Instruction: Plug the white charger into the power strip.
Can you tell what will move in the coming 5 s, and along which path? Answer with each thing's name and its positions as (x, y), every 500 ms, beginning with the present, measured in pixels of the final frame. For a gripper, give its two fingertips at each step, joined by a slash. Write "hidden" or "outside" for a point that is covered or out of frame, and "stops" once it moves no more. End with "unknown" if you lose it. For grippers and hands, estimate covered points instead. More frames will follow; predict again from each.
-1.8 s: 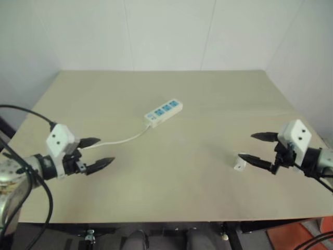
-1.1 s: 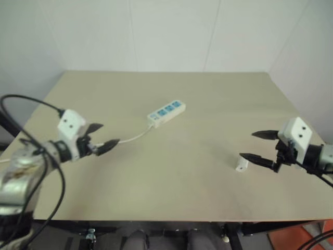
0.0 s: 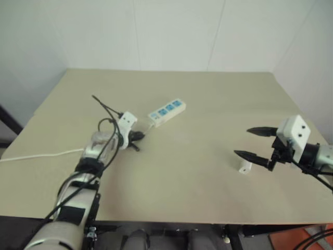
white power strip with blue sockets: (167, 113) (178, 155) (176, 154) (176, 154) (178, 154) (182, 159) (182, 171) (182, 175) stops
left gripper: (143, 133)/(145, 135) (145, 180)/(146, 183) (136, 155)/(144, 175) (159, 146)/(170, 164) (163, 148)/(172, 164) (167, 154)/(174, 171) (165, 160)/(170, 181) (166, 164)/(169, 185) stops
right gripper: (247, 130)/(234, 151) (246, 130)/(233, 151) (246, 130)/(233, 151) (245, 126)/(232, 147) (243, 123)/(230, 145) (242, 118)/(228, 140) (237, 122)/(228, 145) (241, 147)/(251, 170) (237, 158)/(254, 176) (235, 163)/(250, 174) (233, 165)/(245, 172)

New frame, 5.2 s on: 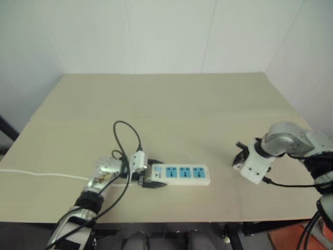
white charger: (240, 162) (199, 141) (187, 150) (175, 160) (173, 161) (173, 161) (174, 162) (175, 164) (176, 166) stops
right gripper: (233, 165)/(243, 171) (193, 132)/(191, 144) (181, 142)/(179, 153) (170, 153)/(167, 162) (168, 154)/(165, 163) (169, 153)/(166, 162) (169, 155)/(166, 164) (170, 157)/(167, 166) (171, 159)/(169, 168) (171, 160)/(169, 169) (173, 160)/(171, 184)

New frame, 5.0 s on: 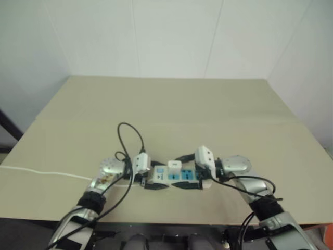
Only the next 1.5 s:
left gripper: (166, 165)/(170, 186) (154, 165)/(152, 189) (123, 155)/(119, 181) (123, 153)/(121, 179)
right gripper: (173, 160)/(171, 184) (188, 152)/(186, 173) (238, 132)/(234, 156) (237, 138)/(234, 162)

